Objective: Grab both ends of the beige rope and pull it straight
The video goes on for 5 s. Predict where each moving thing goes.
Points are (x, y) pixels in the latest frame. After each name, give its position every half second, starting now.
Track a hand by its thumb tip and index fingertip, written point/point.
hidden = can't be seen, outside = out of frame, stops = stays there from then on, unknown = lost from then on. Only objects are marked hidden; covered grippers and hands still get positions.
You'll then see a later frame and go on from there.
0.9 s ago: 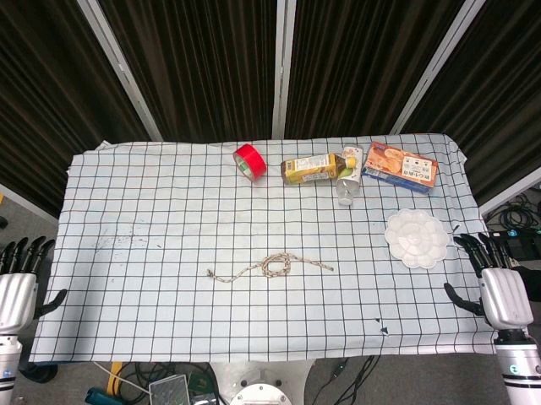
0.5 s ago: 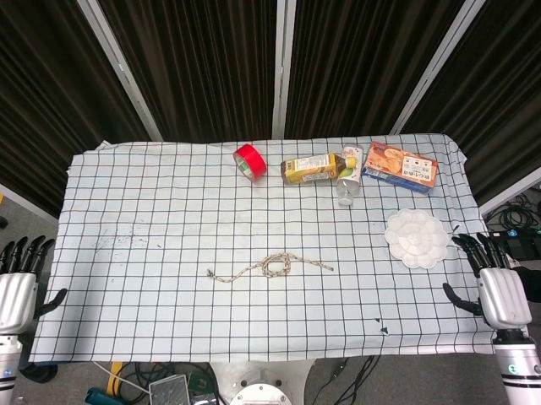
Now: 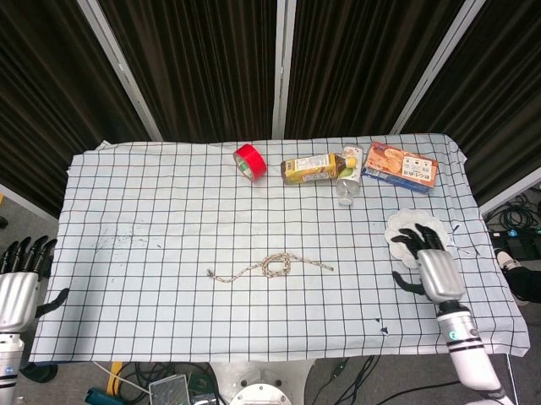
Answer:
left robot hand: (68, 289)/(56, 240) (67, 290)/(55, 241) (67, 291)/(55, 242) (66, 292)/(54, 243) (69, 290)/(60, 241) (100, 281)/(99, 237) (171, 275)/(178, 252) (209, 285)/(216, 268) (220, 283)/(225, 272) (224, 282)/(226, 277) (226, 283)/(226, 279)
right robot hand: (394, 273)/(391, 240) (331, 268)/(328, 251) (319, 269)/(315, 258) (319, 267)/(316, 262) (318, 265)/(317, 262) (318, 261)/(316, 258) (316, 254)/(314, 252) stops

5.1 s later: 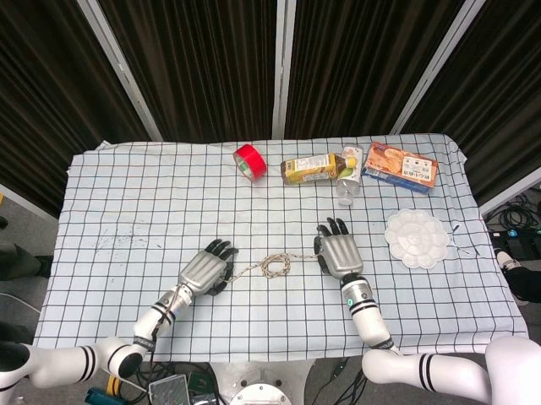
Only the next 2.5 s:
left robot hand: (226, 283)/(227, 279) (217, 277)/(217, 274) (186, 269)/(187, 265) (157, 265)/(157, 261) (146, 264)/(146, 260) (145, 264)/(145, 261)
right robot hand: (319, 256)/(317, 254) (326, 254)/(323, 252) (352, 252)/(350, 249) (380, 254)/(378, 251) (396, 254)/(395, 251) (395, 256)/(393, 253)

